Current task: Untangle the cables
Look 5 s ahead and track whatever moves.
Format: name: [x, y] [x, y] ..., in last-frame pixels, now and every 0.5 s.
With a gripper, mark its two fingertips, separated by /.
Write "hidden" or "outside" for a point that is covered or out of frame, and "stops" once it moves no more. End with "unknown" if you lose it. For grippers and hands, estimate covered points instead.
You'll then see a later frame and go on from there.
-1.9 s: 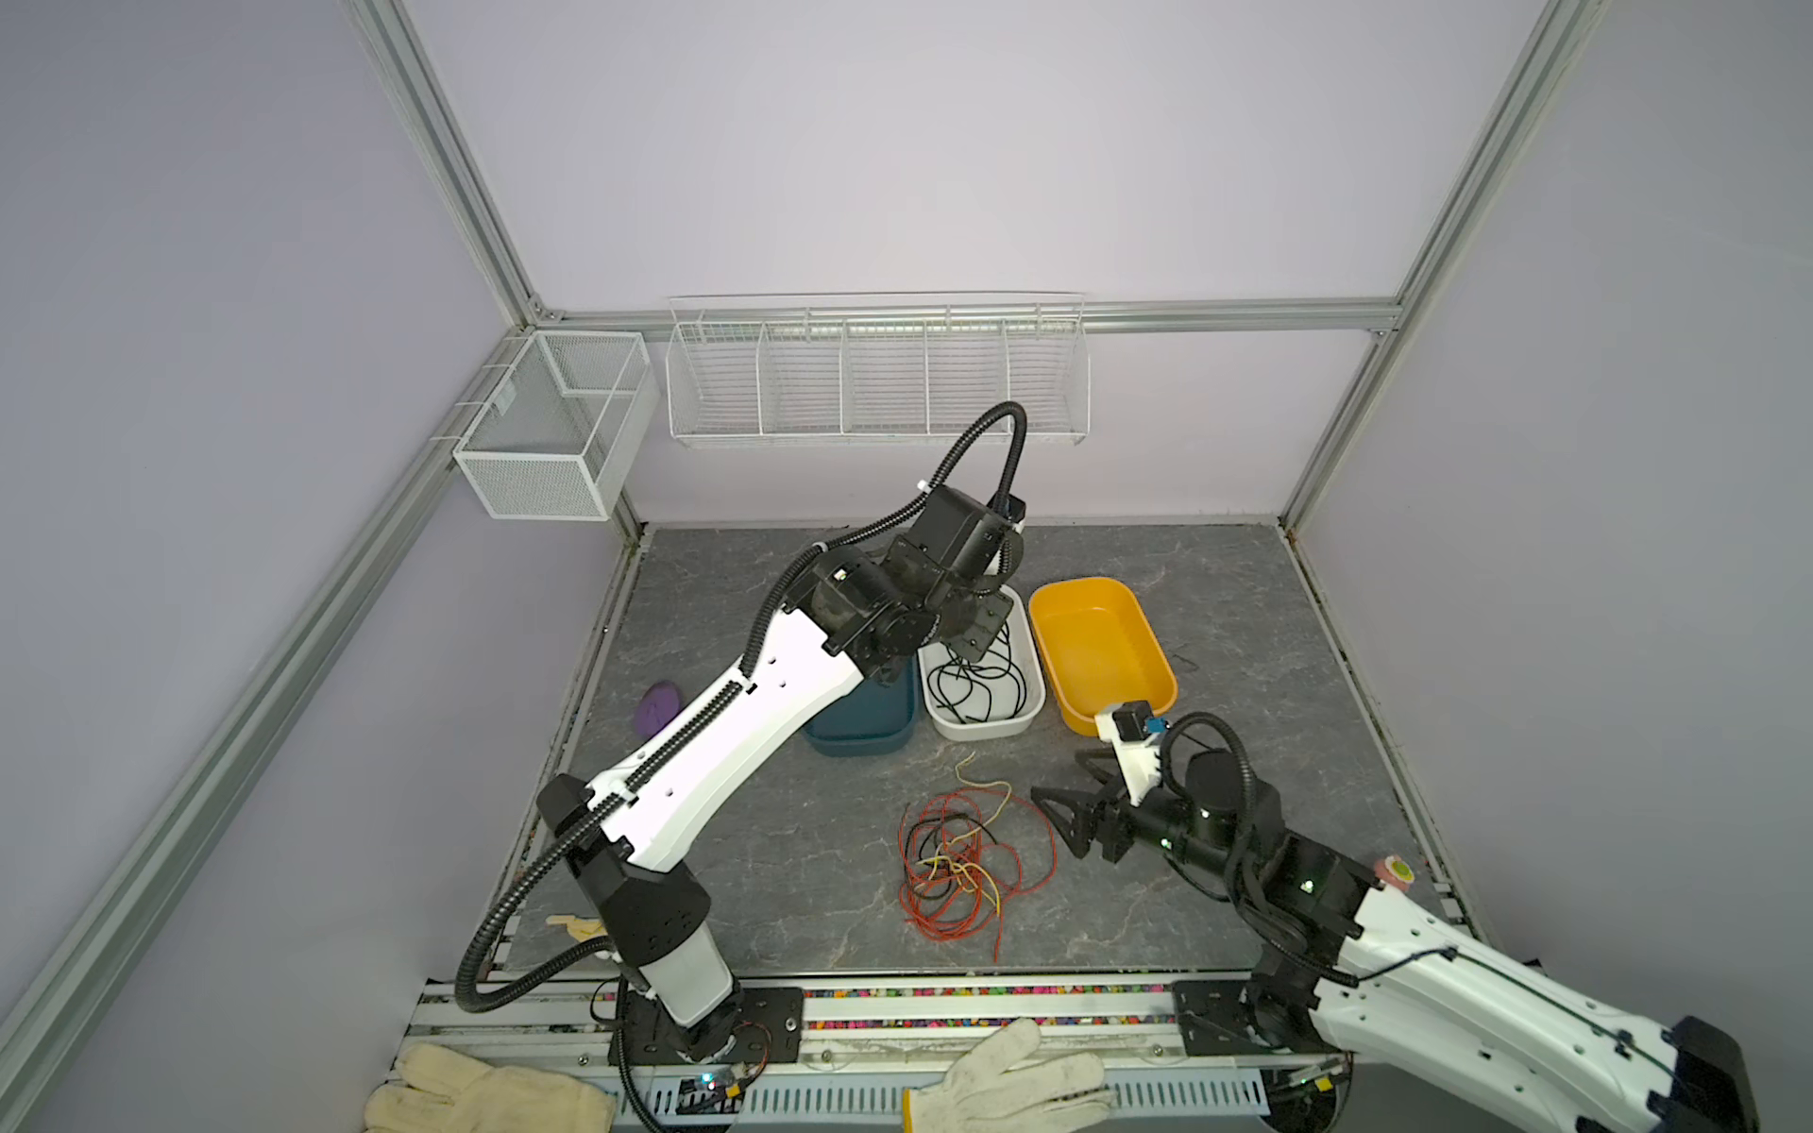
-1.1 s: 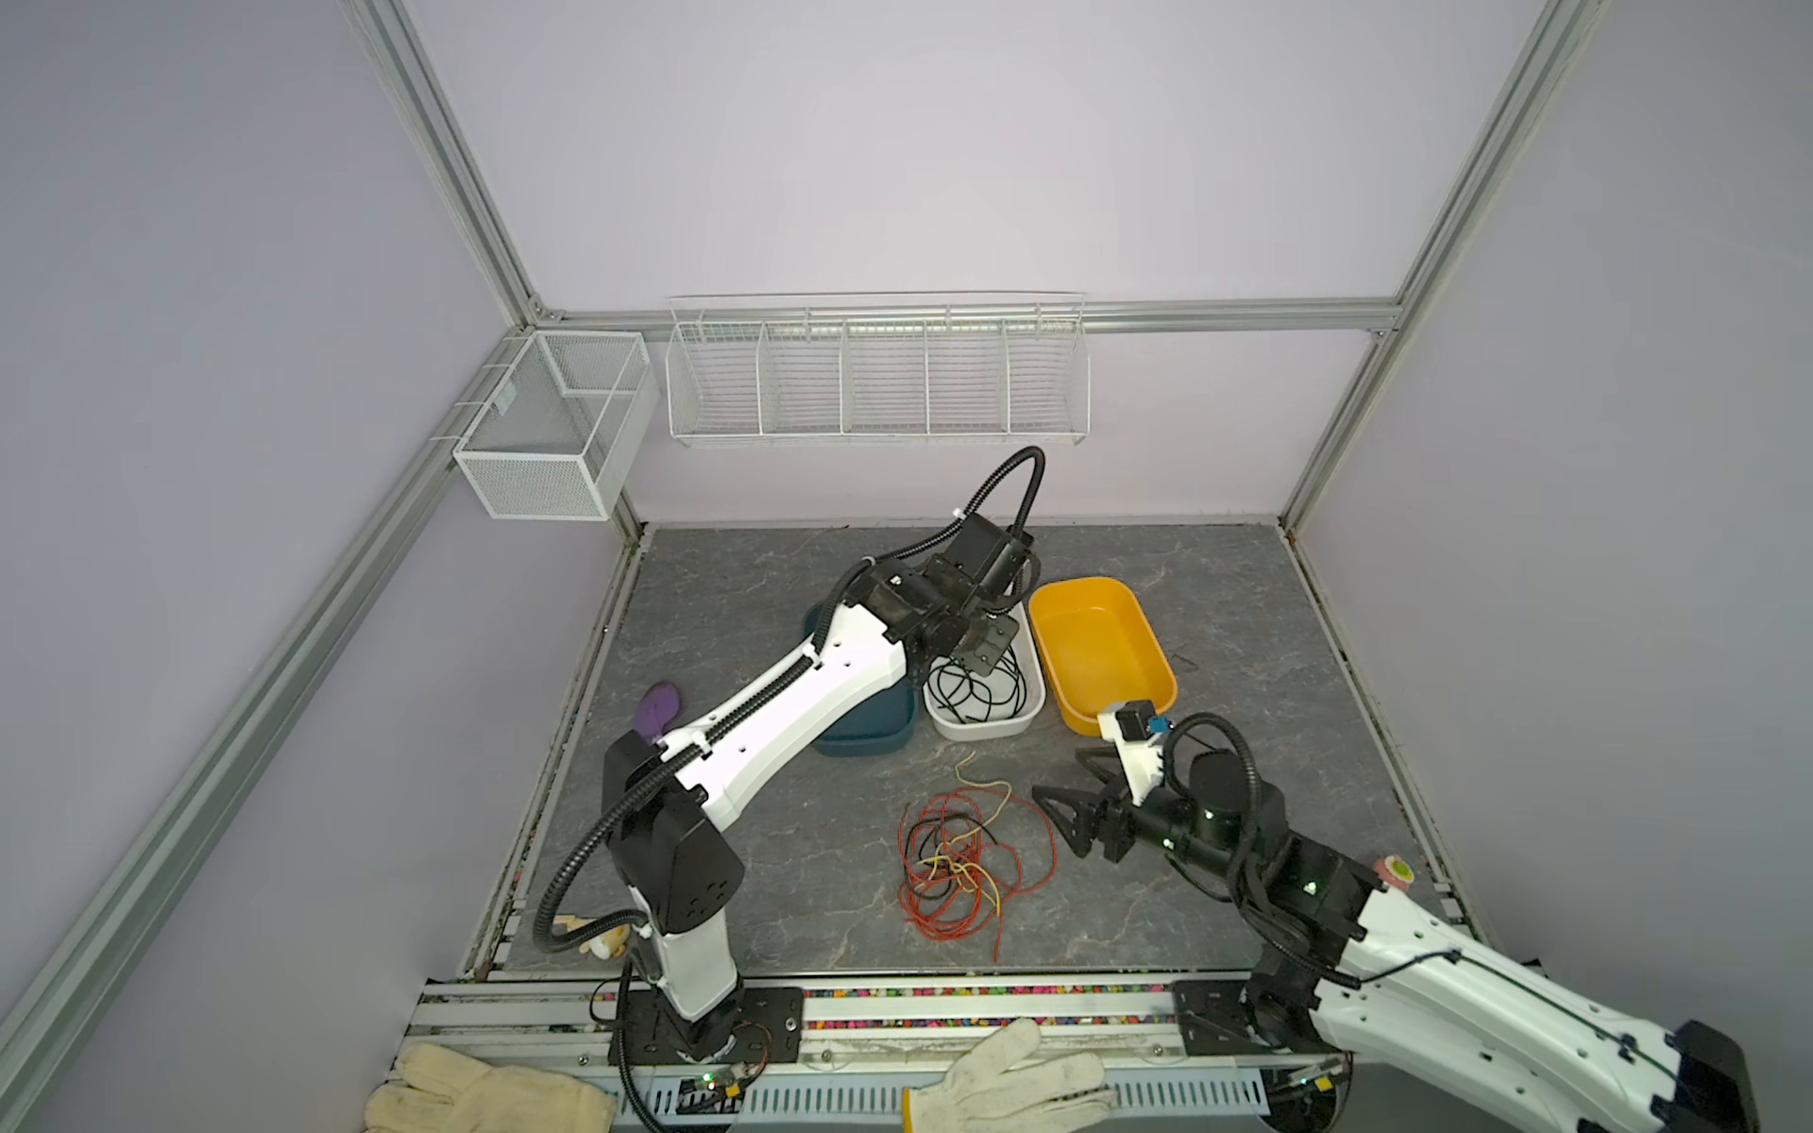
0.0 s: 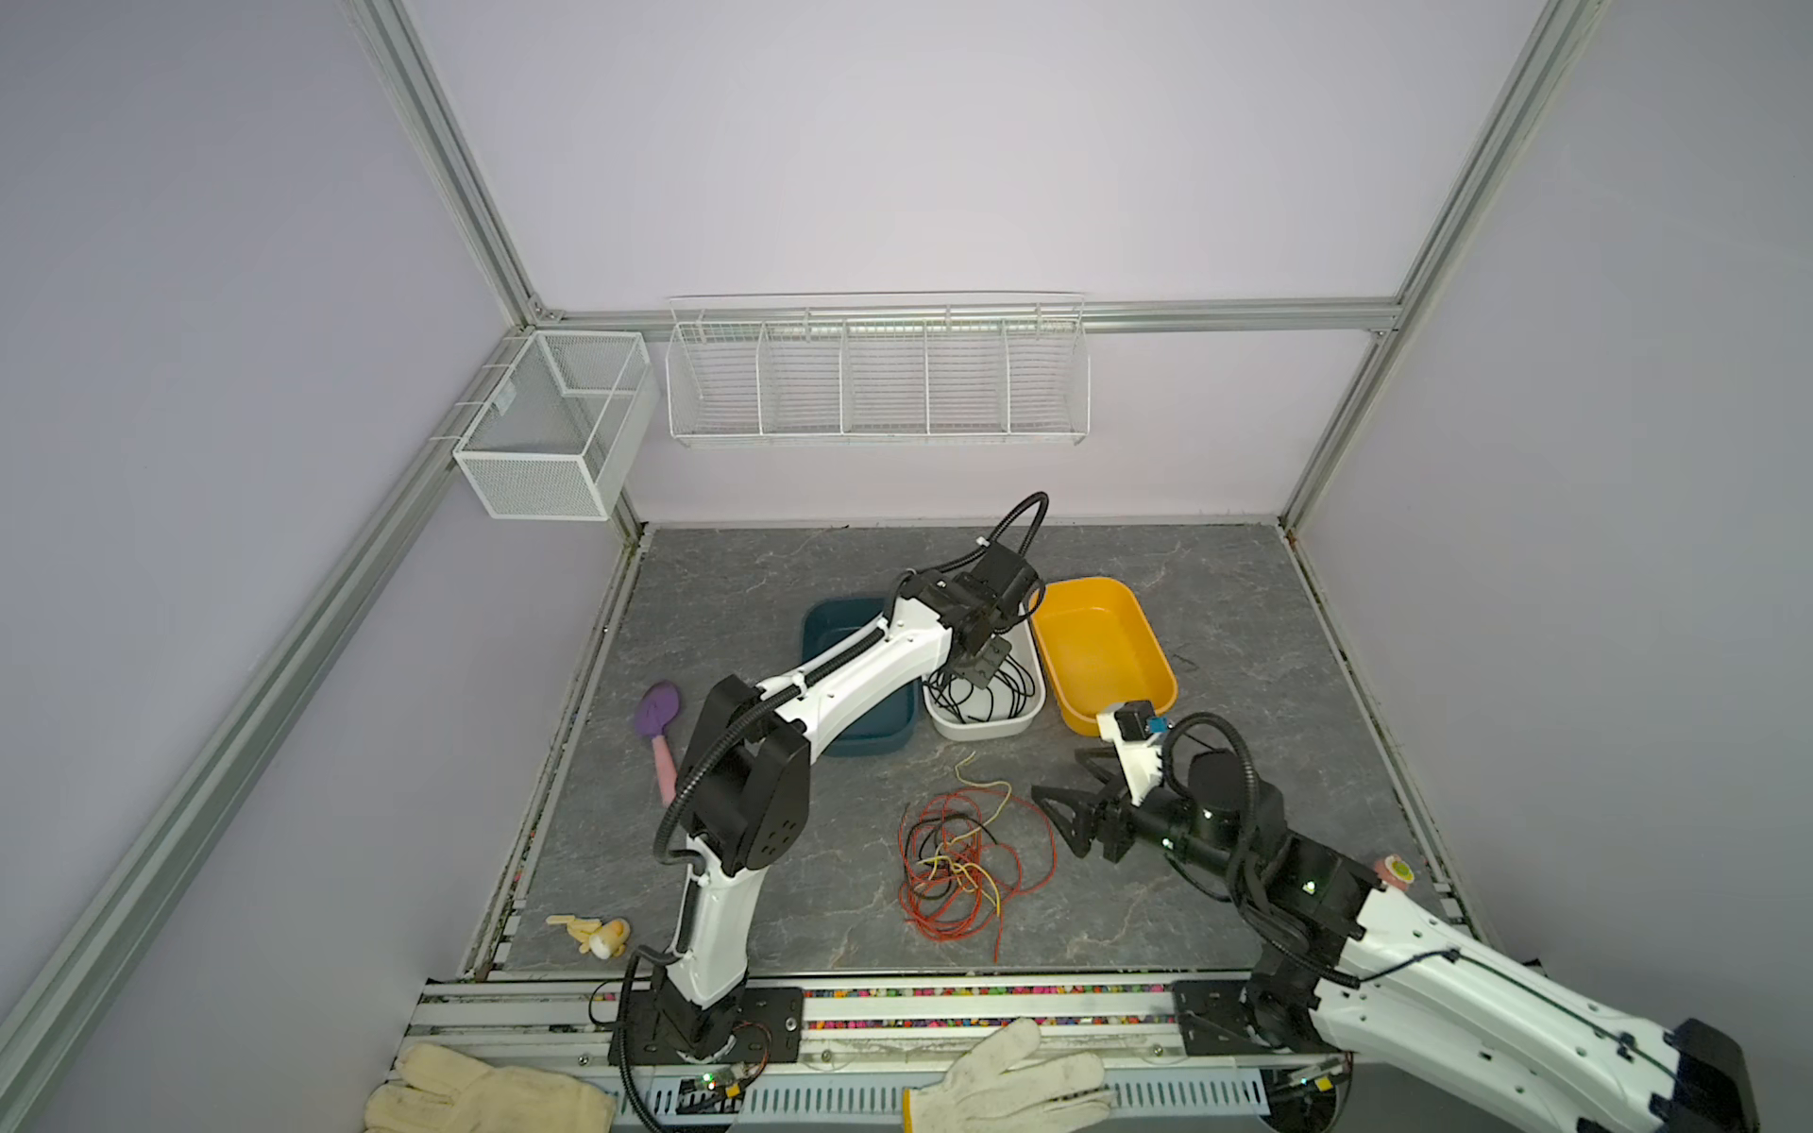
robot's left gripper: [964, 652]/[966, 654] [956, 663]/[959, 665] [945, 645]/[969, 661] [937, 609]/[981, 636] [895, 614]/[972, 636] [827, 730]/[902, 760] [850, 771]/[908, 829] [855, 758]/[910, 825] stops
robot's right gripper: [1033, 792]/[1074, 756] [1028, 796]/[1069, 761] [1028, 795]/[1068, 760] [1028, 792]/[1070, 760] [997, 796]/[1040, 770] [950, 812]/[995, 792] [928, 844]/[986, 834] [915, 837]/[974, 833] [926, 825]/[959, 823] [941, 820]/[951, 819] [957, 791]/[960, 790]

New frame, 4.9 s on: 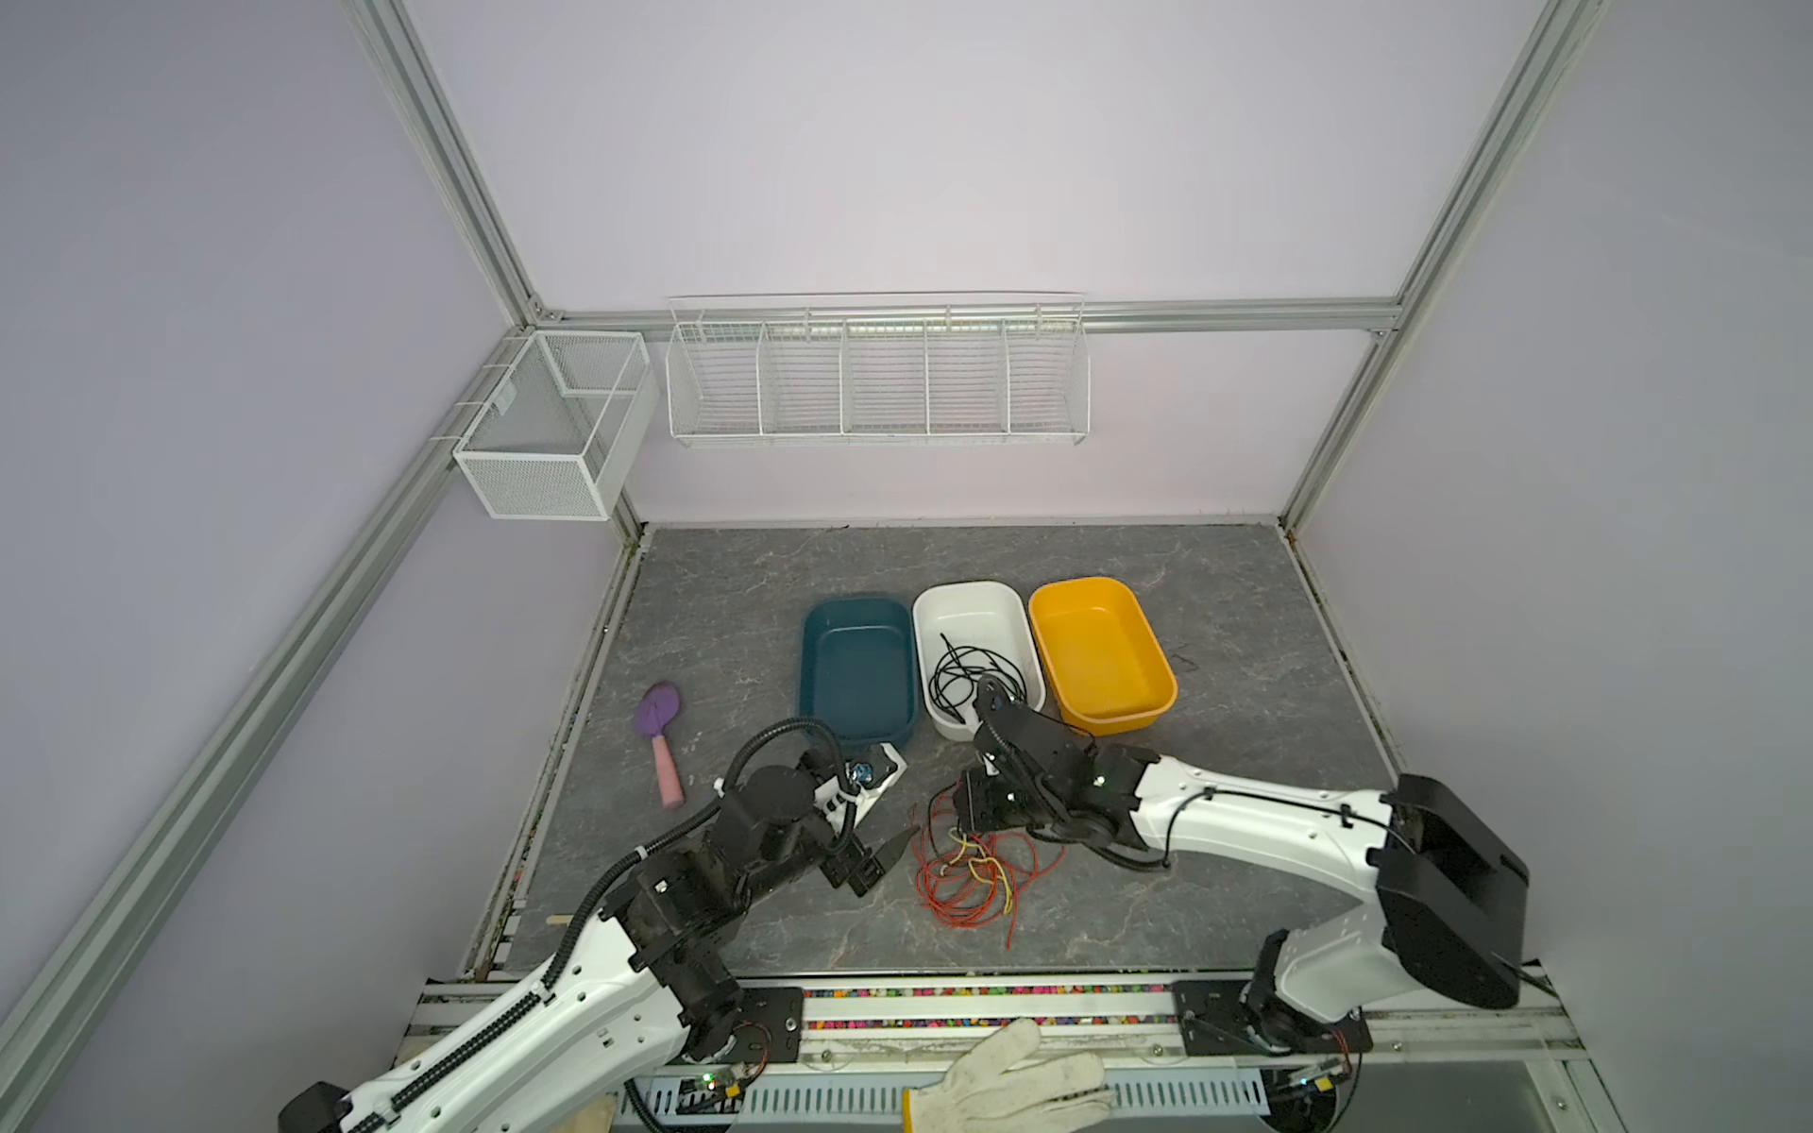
black cable: [960, 821] [975, 805] [990, 785] [1000, 767] [1006, 757] [1012, 742] [1026, 728] [1048, 714] [1072, 693] [1080, 692] [1099, 691]
red cable: [977, 855] [977, 850] [975, 844] [970, 837] [965, 828] [968, 819] [984, 815] [1001, 813] stops
red cable: [963, 878] [963, 874] [963, 868] [962, 858] [957, 846] [960, 838] [979, 834] [999, 831] stops
yellow cable: [983, 853] [989, 849] [997, 842] [1004, 829] [1007, 817] [1009, 806] [1021, 802] [1033, 807] [1016, 827] [1014, 823] [1010, 813]
robot's left gripper: [862, 759]/[914, 828] [866, 761]/[916, 831] [868, 762]/[918, 831] [869, 762]/[919, 831] [873, 766]/[921, 835] [896, 768]/[939, 841] [966, 759]/[1010, 835] [969, 756]/[1020, 820] [961, 774]/[1012, 835] [968, 783]/[1008, 827] [986, 796]/[996, 807]
robot's right gripper: [954, 800]/[957, 800] [974, 776]/[977, 776] [989, 756]/[991, 754] [997, 745]/[1000, 743] [1010, 728]/[1011, 725] [1017, 713]/[1018, 709] [1033, 703]/[1033, 699] [1058, 690]/[1059, 686] [1105, 664]/[1105, 659] [1114, 663]/[1114, 659] [1136, 665]/[1136, 662]

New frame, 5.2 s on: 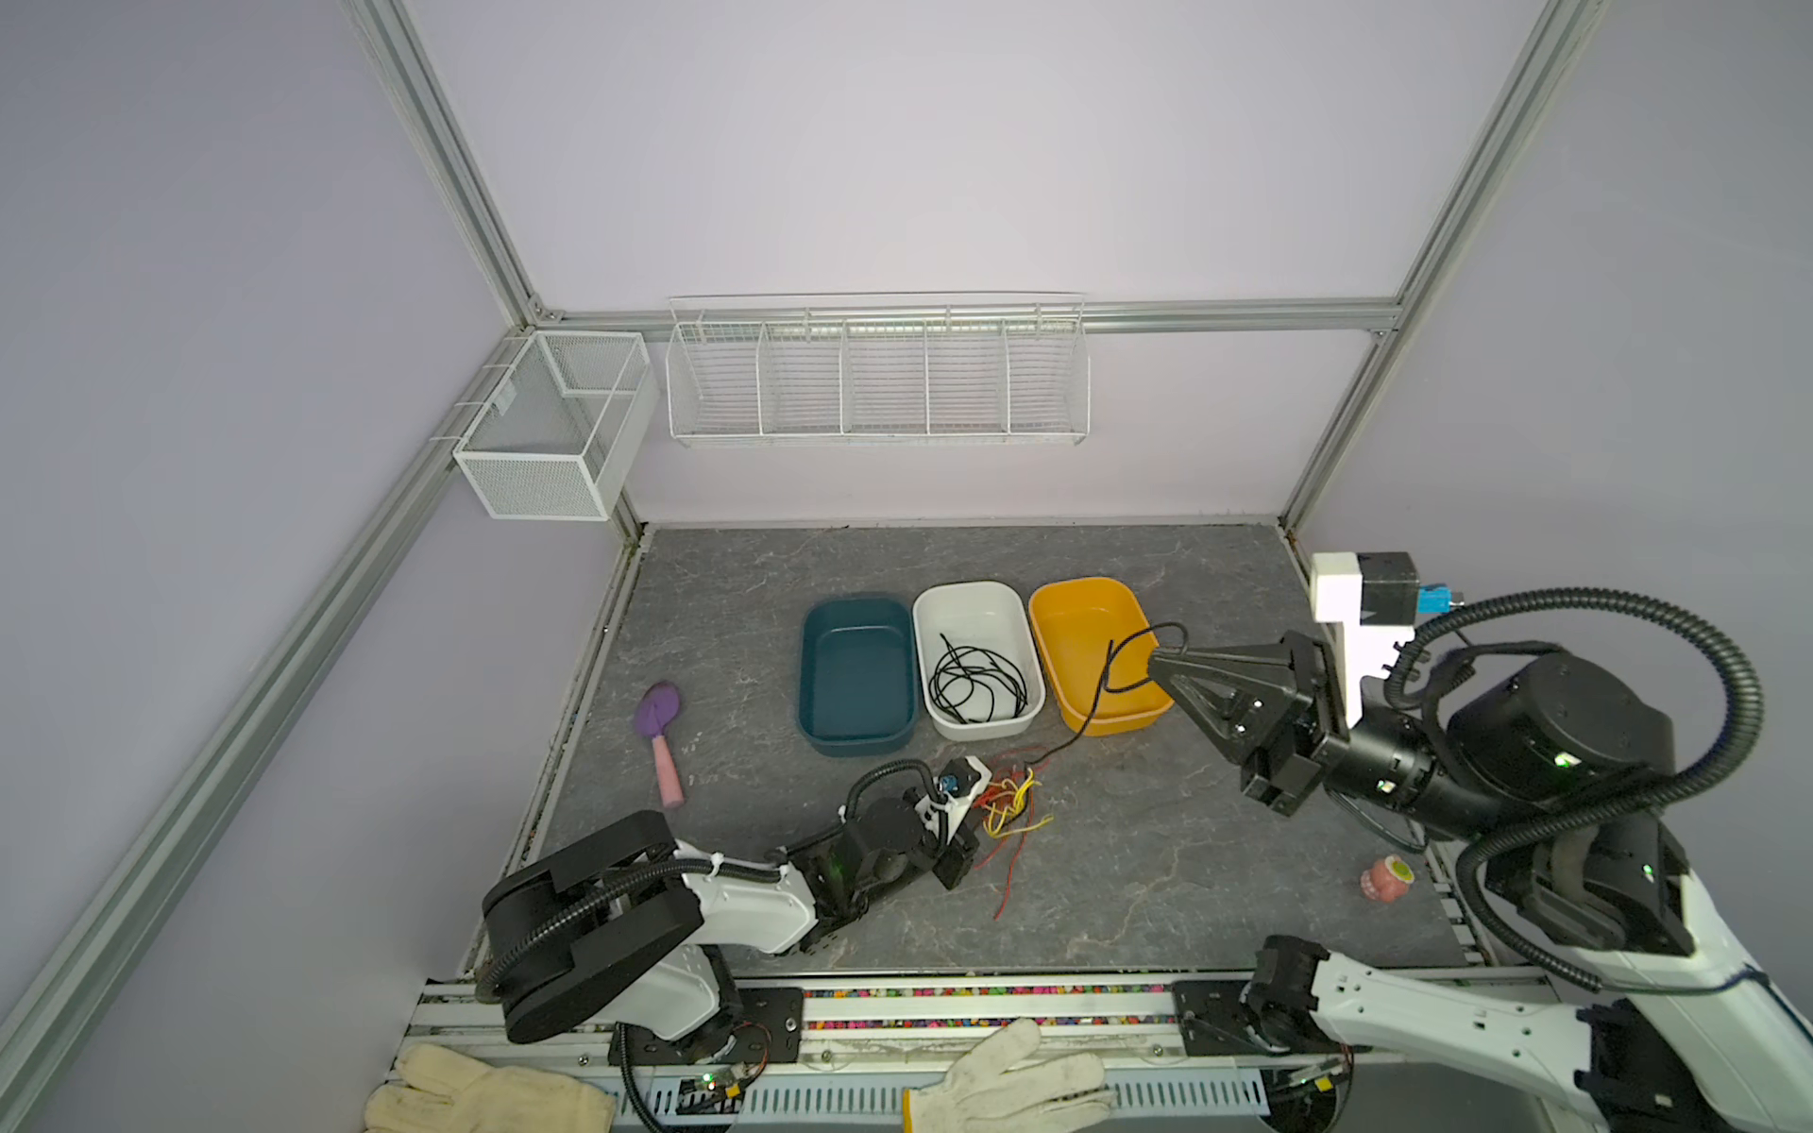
black cable: [1110, 688] [1150, 660] [1258, 671] [1143, 645] [1075, 634] [1023, 619] [982, 606] [965, 611] [959, 637] [961, 651] [968, 653]
yellow cable: [1009, 810] [1009, 819] [989, 833] [991, 836] [987, 858] stops
robot's left gripper: [987, 801]/[992, 806] [980, 809]/[984, 813] [960, 813]/[963, 817] [952, 795]/[968, 811] [916, 765]/[957, 803] [885, 732]/[948, 797] [892, 753]/[935, 830] stops
robot's right gripper: [1147, 662]/[1148, 658] [1224, 633]/[1226, 630] [1272, 612]/[1275, 610] [1178, 624]/[1181, 622] [1092, 614]/[1094, 612] [1027, 574]/[1030, 573] [990, 553]/[992, 552] [969, 551]/[971, 550] [967, 610]/[969, 609] [994, 638]/[996, 638] [1004, 644]/[1007, 644]

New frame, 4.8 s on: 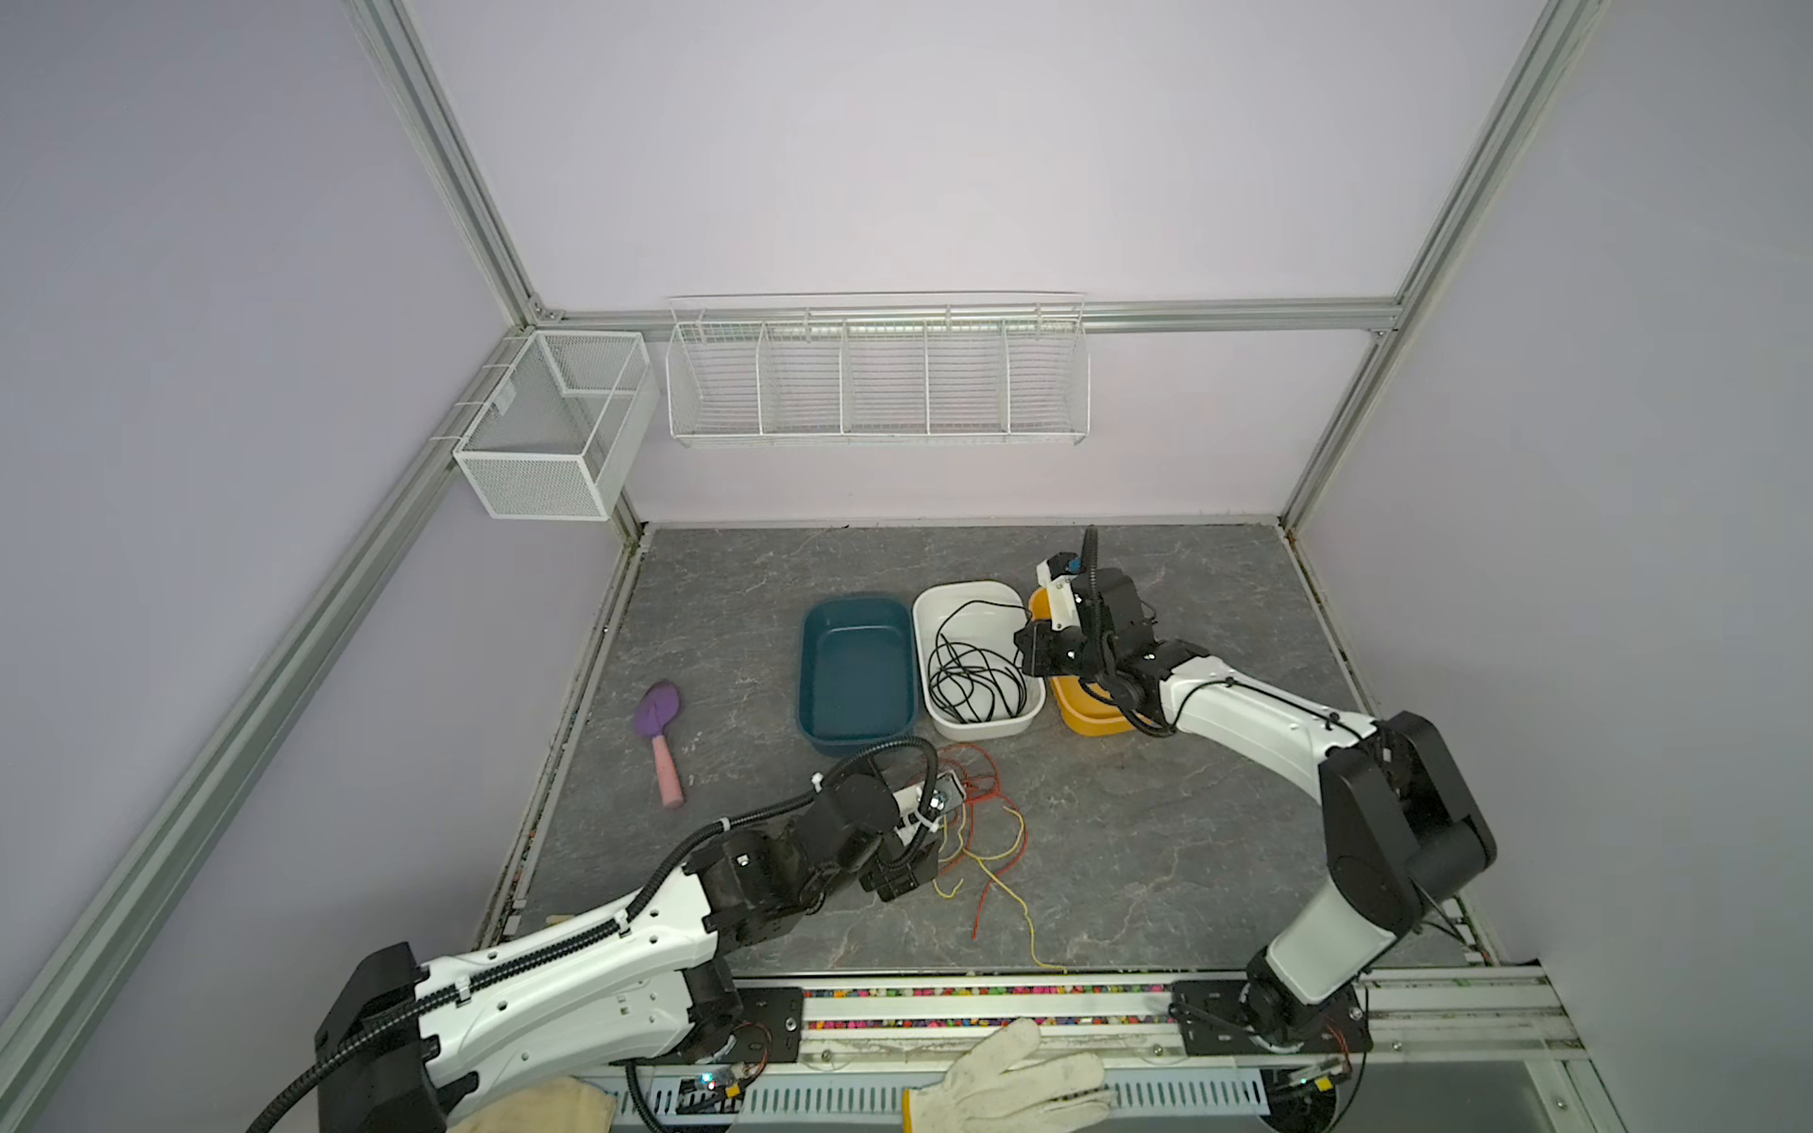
robot's left gripper: [894, 764]/[933, 841] [894, 765]/[933, 841] [897, 767]/[935, 844] [897, 768]/[935, 846] [896, 766]/[940, 842] [891, 735]/[959, 791] [897, 744]/[969, 778] [879, 738]/[954, 762] [873, 741]/[947, 760] [865, 746]/[938, 755] [858, 743]/[932, 756]
robot's right gripper: [1014, 638]/[1016, 638] [987, 671]/[990, 671] [985, 678]/[989, 678] [982, 668]/[1012, 665] [982, 735]/[1014, 723] [974, 843]/[997, 809] [929, 872]/[953, 827] [925, 829]/[927, 826] [908, 836]/[928, 809] [915, 804]/[918, 801] [954, 789]/[957, 787]

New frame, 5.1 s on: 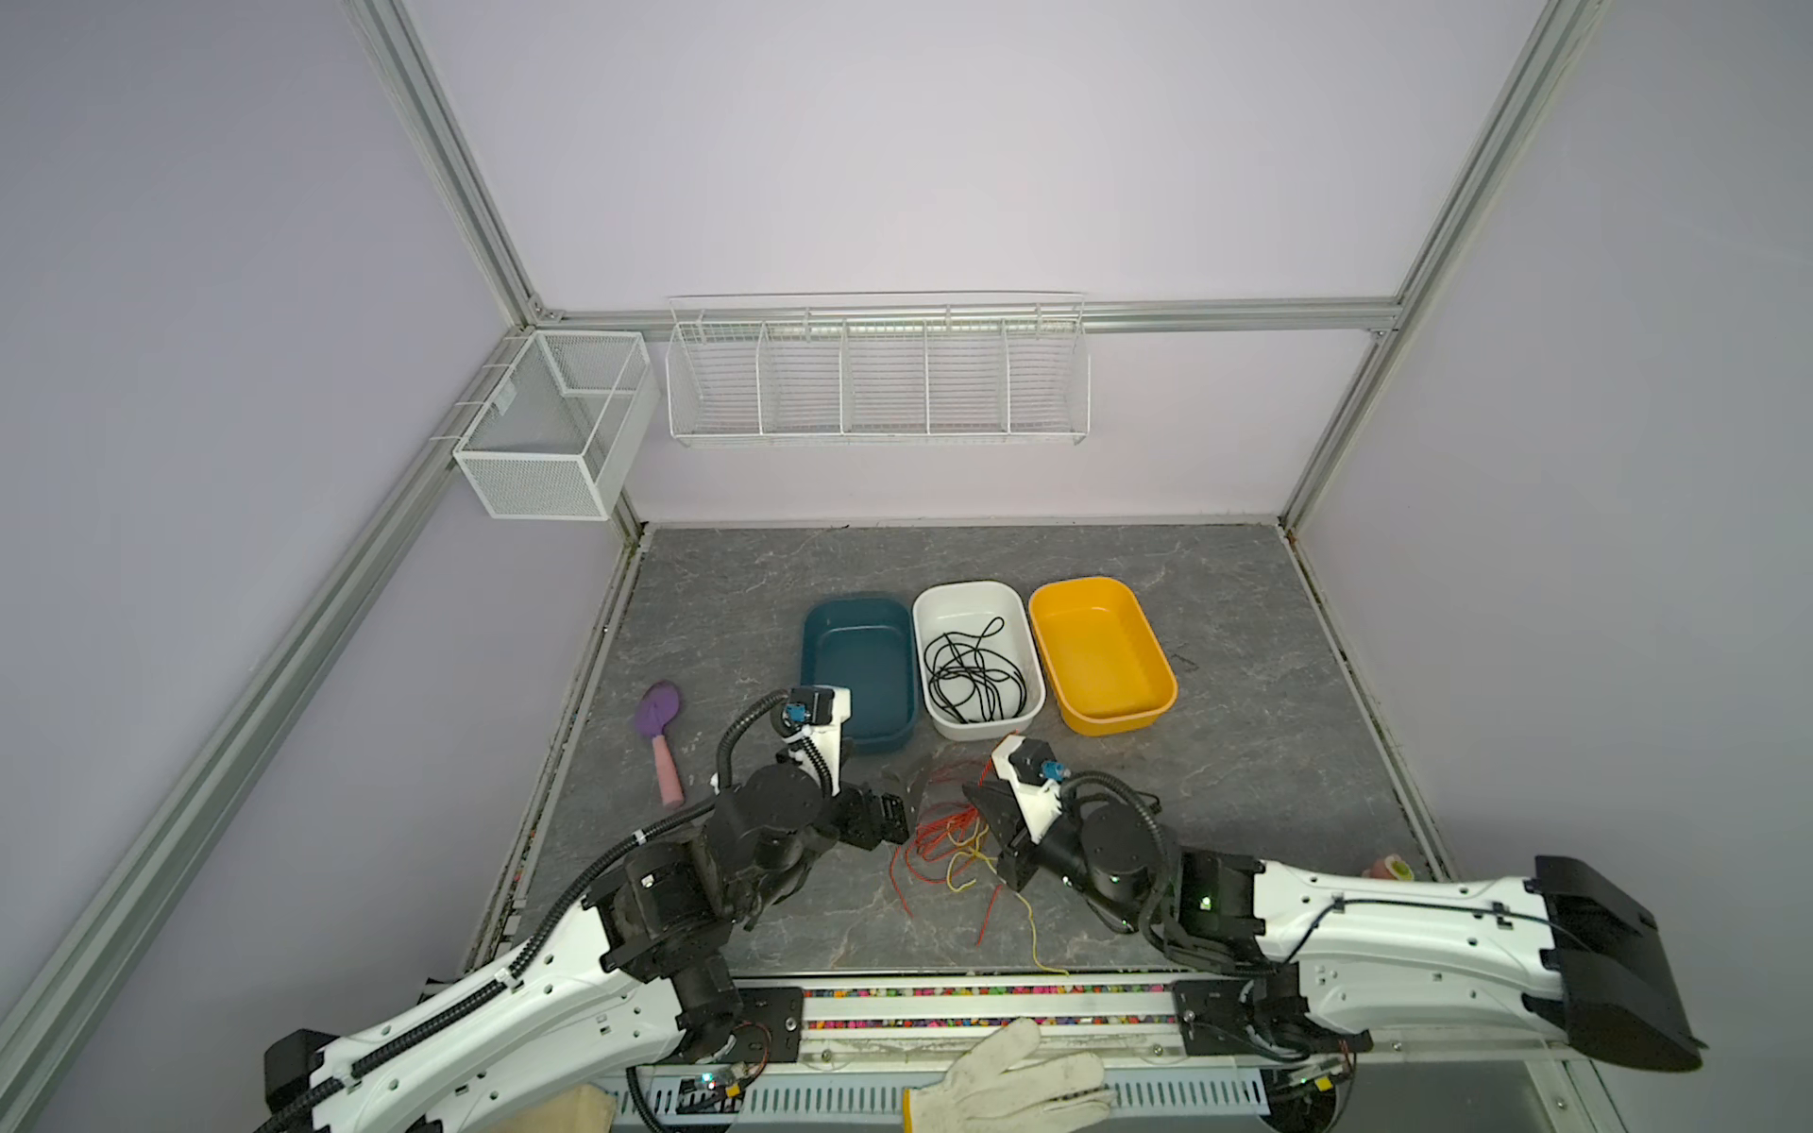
red cable: [960, 819] [983, 790] [987, 782] [996, 784] [1007, 792] [1003, 791] [1008, 783] [1028, 768] [1045, 759] [977, 850] [977, 847]
red cable: [946, 853] [977, 830] [977, 828] [985, 839] [998, 858] [990, 863] [979, 861] [963, 855] [969, 855] [972, 892] [972, 892]
robot's left gripper: [853, 743]/[927, 759] [878, 771]/[948, 802] [917, 792]/[972, 825] [928, 802]/[966, 825] [921, 798]/[955, 818] [938, 806]/[962, 820] [945, 812]/[948, 814] stops
robot's right gripper: [964, 788]/[966, 785] [982, 736]/[985, 733] [981, 715]/[984, 712] [991, 724]/[994, 720] [994, 746]/[996, 743] [980, 760]/[982, 756] [996, 755]/[997, 751] [1078, 696]/[1081, 694] [1130, 684]/[1141, 673] [1040, 773]/[1067, 741] [991, 814]/[1003, 799]

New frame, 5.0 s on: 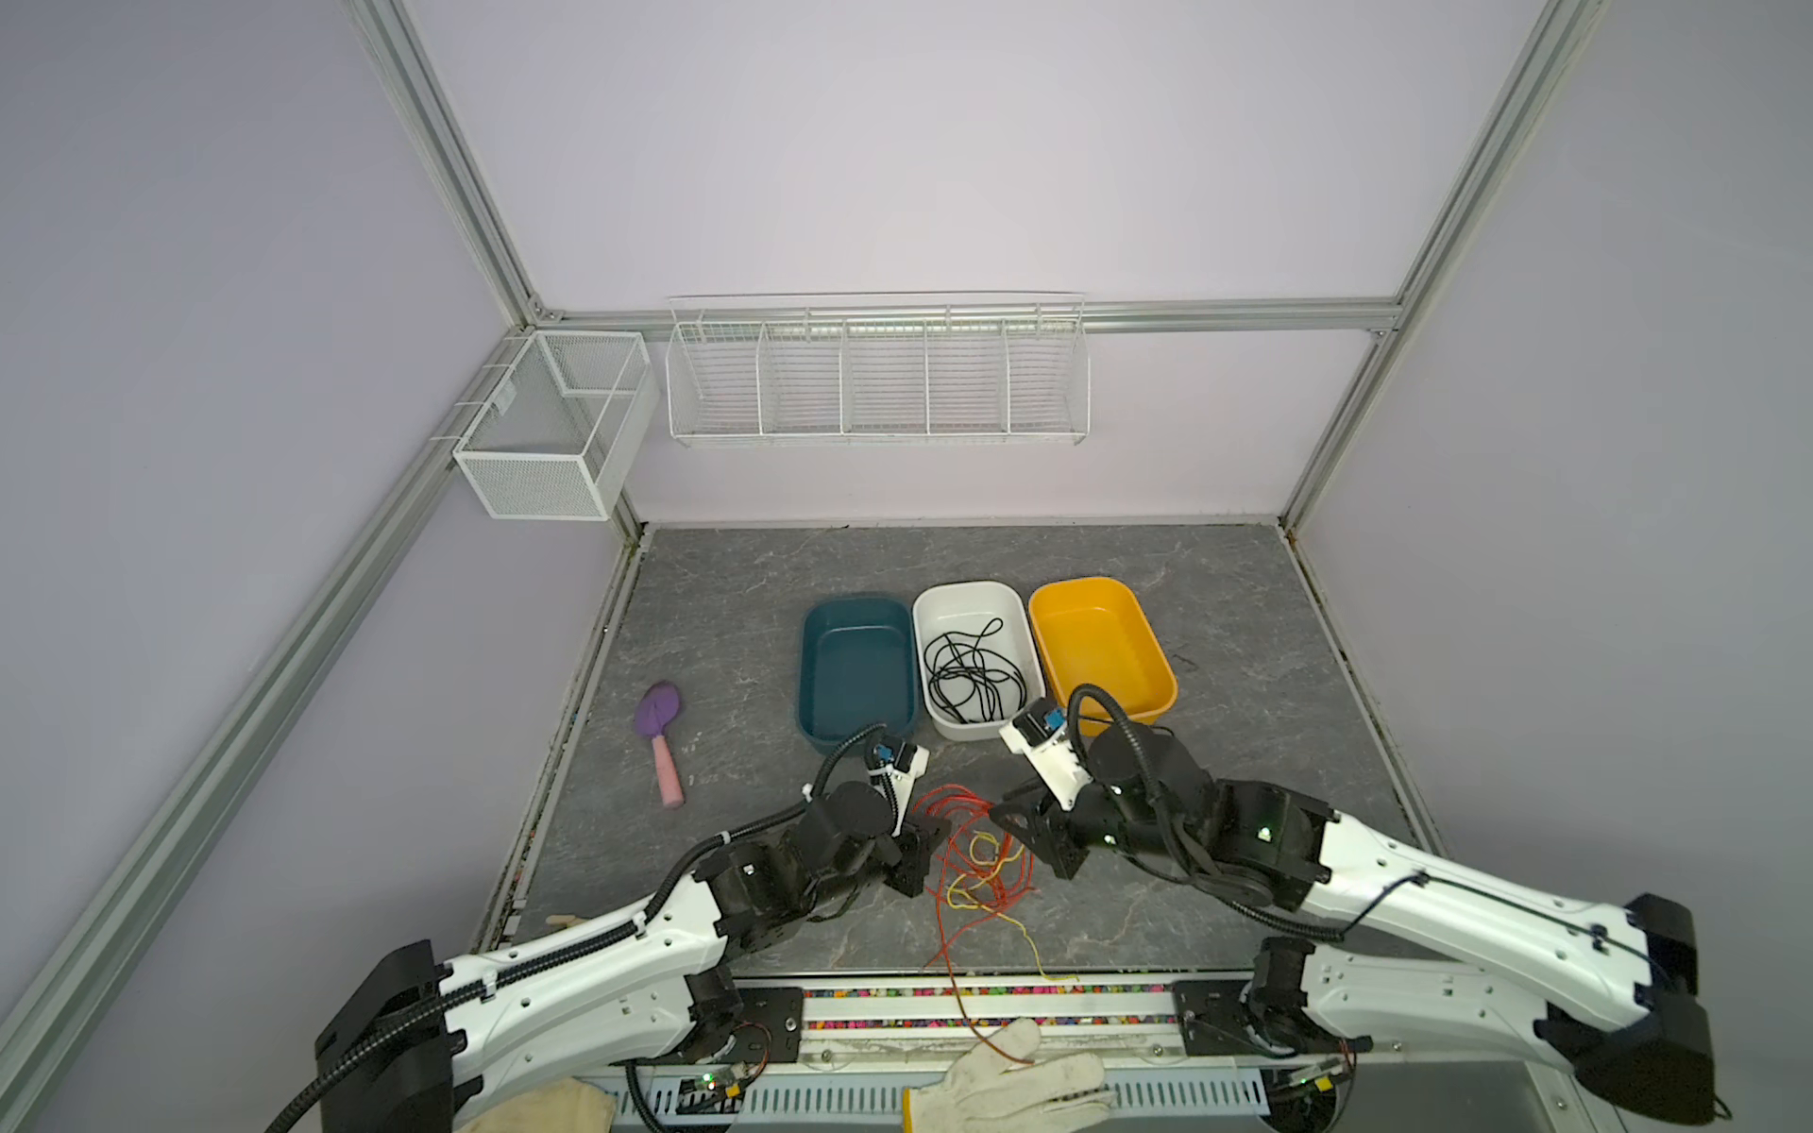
red cable: [977, 847] [974, 841] [1000, 790] [996, 789] [994, 786] [1014, 768] [1092, 715] [1167, 679] [1123, 693] [1127, 675] [1130, 660]
red cable: [972, 892] [969, 889] [992, 864] [990, 862] [985, 861] [975, 862] [950, 864] [931, 862] [939, 844] [944, 855] [949, 864]
robot's left gripper: [943, 825]/[945, 826] [933, 829]/[937, 831] [925, 834]/[943, 842] [935, 829]/[973, 848] [950, 815]/[975, 831] [956, 822]/[959, 824] [928, 840]/[930, 841] [898, 842]/[901, 843] [931, 791]/[935, 792] [944, 814]/[946, 816] [953, 805]/[954, 809]
robot's right gripper: [991, 814]/[1003, 800] [982, 815]/[983, 813] [1035, 738]/[1037, 737] [1040, 728]/[1042, 726] [1027, 747]/[1028, 744] [1045, 731]/[1047, 729] [1169, 659]/[1171, 657] [1210, 631]/[1213, 629] [1177, 640]/[1180, 639] [1178, 626]/[1181, 625] [1160, 591]/[1162, 590]

